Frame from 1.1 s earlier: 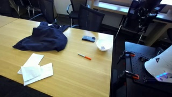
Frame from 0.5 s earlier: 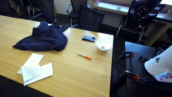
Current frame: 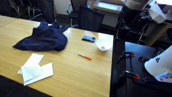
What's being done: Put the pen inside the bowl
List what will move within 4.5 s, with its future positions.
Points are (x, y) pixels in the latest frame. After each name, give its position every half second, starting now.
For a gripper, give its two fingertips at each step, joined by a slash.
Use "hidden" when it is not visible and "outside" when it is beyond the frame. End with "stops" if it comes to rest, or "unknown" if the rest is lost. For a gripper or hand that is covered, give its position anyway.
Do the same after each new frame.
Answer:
orange and silver pen: (85, 57) (85, 57) (85, 57) (85, 57) (85, 57) (89, 51) (97, 46) (102, 45) (105, 45) (106, 45)
gripper: (116, 29)/(116, 39) (94, 43)/(91, 52) (85, 50)/(82, 58) (84, 54)/(81, 58) (83, 55)/(83, 56) (87, 51)/(87, 52) (95, 45)/(95, 46) (103, 43)/(103, 44) (106, 42)/(106, 44) (103, 35)/(104, 42)

